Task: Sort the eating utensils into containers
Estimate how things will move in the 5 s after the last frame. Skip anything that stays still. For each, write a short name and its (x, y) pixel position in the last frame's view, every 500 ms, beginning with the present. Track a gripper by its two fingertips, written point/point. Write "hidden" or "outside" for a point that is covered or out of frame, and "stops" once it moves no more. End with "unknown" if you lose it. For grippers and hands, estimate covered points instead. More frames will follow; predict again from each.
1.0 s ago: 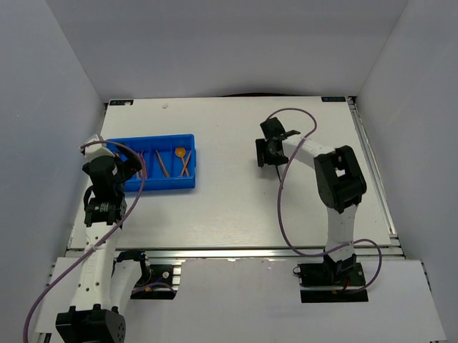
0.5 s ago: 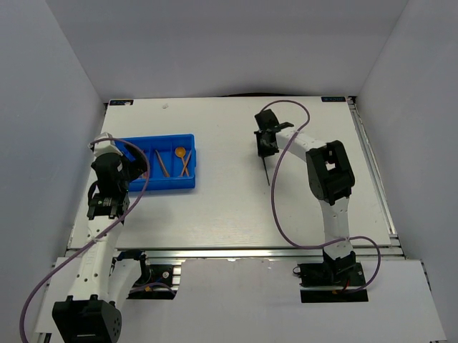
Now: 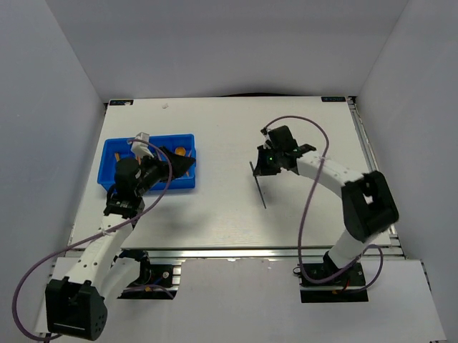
thin dark chopstick: (258, 185) (222, 196) (215, 195) hidden hidden (126, 161) (126, 162) (123, 160) (120, 160) hidden hidden
robot's left gripper: (180, 163)/(193, 158) (208, 166)/(217, 164) (211, 166)/(213, 165) (179, 141)/(179, 141) (116, 145)/(116, 145) (116, 144)/(116, 144) (116, 145)/(116, 145) (116, 145)/(116, 145) (113, 145)/(113, 145) (89, 119)/(89, 119) (97, 116)/(97, 116)
robot's right gripper: (255, 173)/(255, 173) (215, 179)/(215, 179) (209, 176)/(209, 176) (218, 168)/(228, 167) (251, 178)/(270, 176) (260, 187)/(281, 184) (263, 188)/(284, 185) (263, 188)/(284, 185) (263, 188)/(284, 186) (263, 190)/(284, 186) (263, 195)/(282, 190)

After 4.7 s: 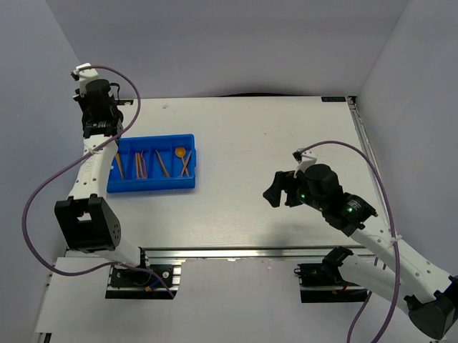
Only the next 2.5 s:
robot's left gripper: (84, 107)/(84, 107) (102, 125)/(102, 125) (103, 140)/(103, 140) (99, 149)/(111, 144) (87, 130)/(110, 116) (89, 180)/(114, 165)
robot's right gripper: (264, 193)/(284, 189) (265, 195)/(284, 188) (266, 195)/(284, 188) (265, 195)/(284, 188) (269, 191)/(290, 187) (298, 181)/(323, 181)

